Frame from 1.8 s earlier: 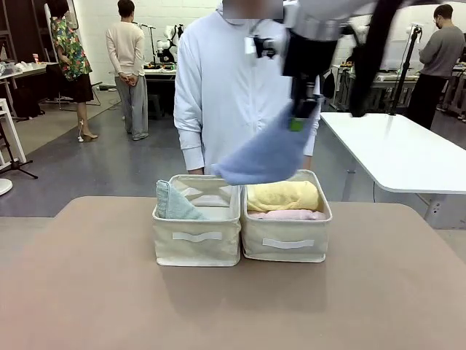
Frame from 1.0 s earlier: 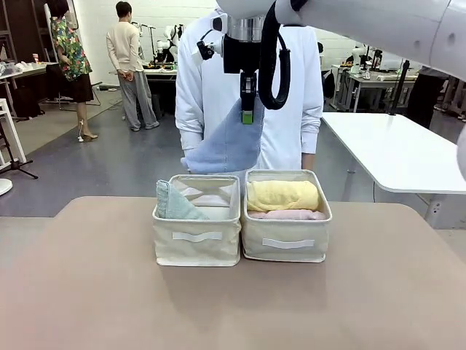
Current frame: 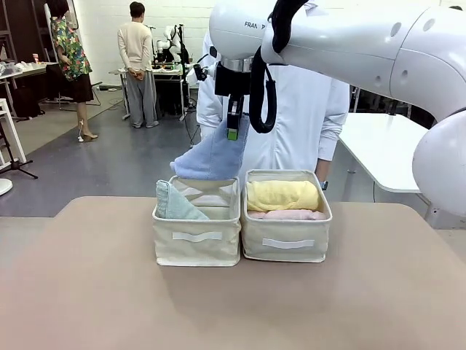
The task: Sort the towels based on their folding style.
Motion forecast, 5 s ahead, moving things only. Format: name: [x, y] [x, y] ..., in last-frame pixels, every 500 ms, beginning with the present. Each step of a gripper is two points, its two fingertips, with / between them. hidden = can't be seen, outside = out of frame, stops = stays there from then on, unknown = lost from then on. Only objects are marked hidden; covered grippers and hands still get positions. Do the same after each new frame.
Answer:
blue triangular folded towel: [216, 155] [216, 156] [216, 173] [216, 188] [216, 195] [214, 199] [213, 202] [213, 204] stops
robot's right gripper: [233, 136]/[232, 139] [233, 138]/[232, 141] [232, 155]/[231, 158] [229, 170]/[228, 172] [229, 178]/[228, 181] [225, 183]/[225, 185] [222, 187]/[222, 190] [220, 192]/[220, 194] [220, 194]/[220, 199] [219, 191]/[219, 201] [221, 188]/[220, 200]

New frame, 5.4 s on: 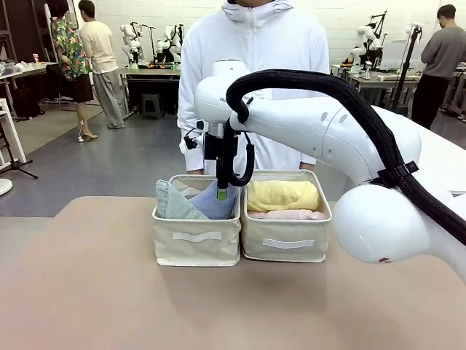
robot's right gripper: [222, 187]/[221, 199] [238, 153]/[236, 165] [281, 117]/[273, 127] [328, 156]/[318, 164] [394, 199]/[382, 215] [396, 177]/[392, 198] [402, 184]/[399, 205] [409, 166]/[414, 185] outside outside [465, 124]/outside

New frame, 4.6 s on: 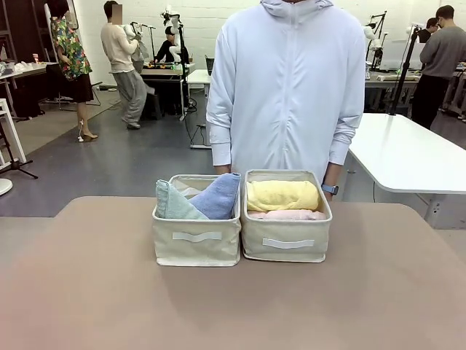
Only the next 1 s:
robot's right gripper: outside [459, 125]/outside [463, 126]/outside

